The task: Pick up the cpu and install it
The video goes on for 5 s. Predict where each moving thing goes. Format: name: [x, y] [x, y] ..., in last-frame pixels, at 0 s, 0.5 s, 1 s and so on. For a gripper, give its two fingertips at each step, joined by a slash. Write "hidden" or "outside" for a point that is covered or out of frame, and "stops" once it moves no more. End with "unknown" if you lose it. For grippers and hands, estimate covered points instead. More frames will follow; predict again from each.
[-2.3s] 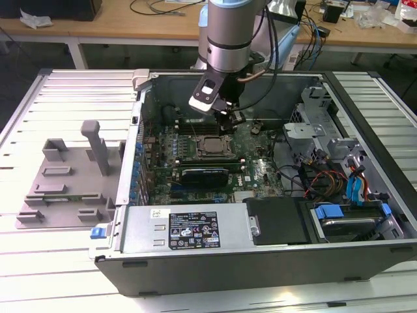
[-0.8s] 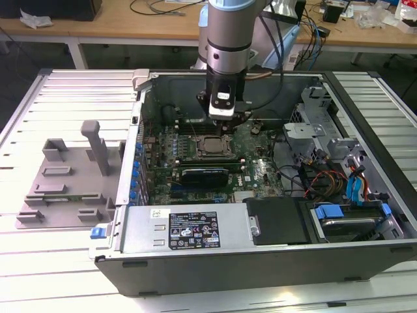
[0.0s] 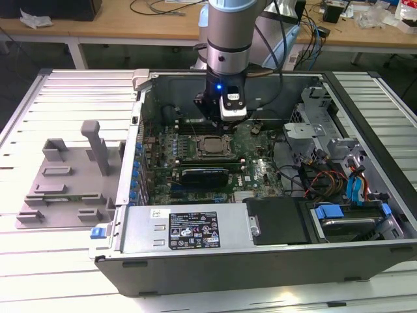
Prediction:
gripper: [221, 135]/[220, 135] [220, 135]/[220, 135] [220, 135]/[220, 135] [220, 135]/[219, 135] [219, 135]/[219, 135] [219, 136]/[219, 136] [219, 136]/[219, 136] [218, 138]/[218, 138] [216, 140]/[216, 140] stops

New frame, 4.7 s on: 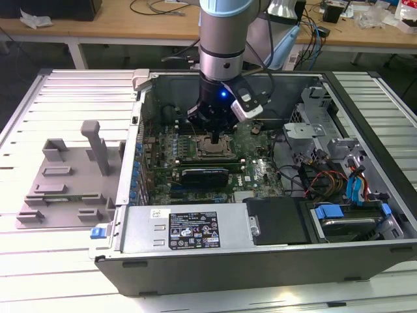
gripper: [215, 142]/[215, 142] [215, 142]/[215, 142] [215, 142]/[215, 142] [215, 142]/[215, 142] [215, 139]/[215, 139] [215, 137]/[215, 137] [209, 137]/[209, 138] [209, 137]/[209, 137] [210, 133]/[210, 133] [208, 133]/[208, 133] [204, 133]/[204, 133]

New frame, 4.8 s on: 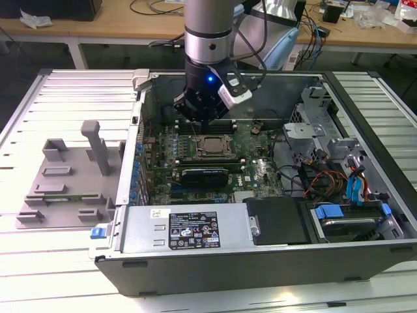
metal CPU socket lever: [193, 128] [193, 128] [193, 128] [193, 128] [193, 128] [193, 128] [193, 128] [193, 128] [195, 127] [198, 127] [201, 128]
gripper: [205, 133]/[205, 133] [203, 133]/[203, 133] [199, 133]/[198, 133] [191, 134]/[191, 134] [187, 133]/[186, 133] [184, 125]/[184, 125] [184, 122]/[183, 122] [183, 120]/[183, 120] [188, 120]/[187, 120] [197, 120]/[197, 121] [198, 121]/[198, 121]

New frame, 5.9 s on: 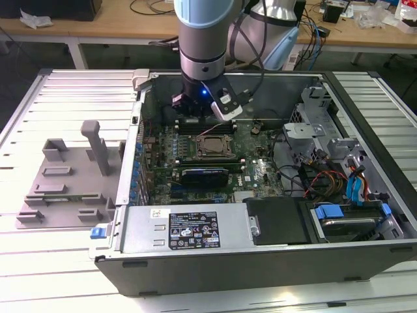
gripper: [202, 124]/[202, 124] [207, 125]/[206, 125] [211, 126]/[210, 126] [212, 128]/[212, 128] [212, 127]/[212, 127] [212, 127]/[212, 127] [213, 128]/[213, 128] [214, 129]/[214, 129] stops

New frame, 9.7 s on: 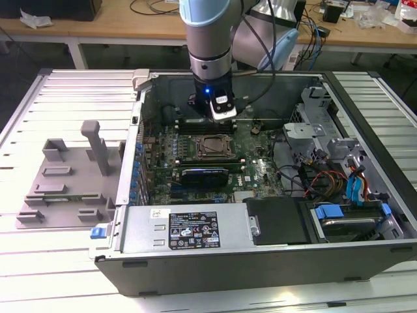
gripper: [218, 129]/[218, 129] [219, 124]/[219, 124] [219, 124]/[219, 124] [219, 130]/[218, 130] [218, 131]/[218, 131] [213, 132]/[213, 132] [213, 132]/[213, 132] [213, 133]/[212, 133] [213, 137]/[213, 137] [214, 142]/[214, 142] [216, 141]/[216, 141]

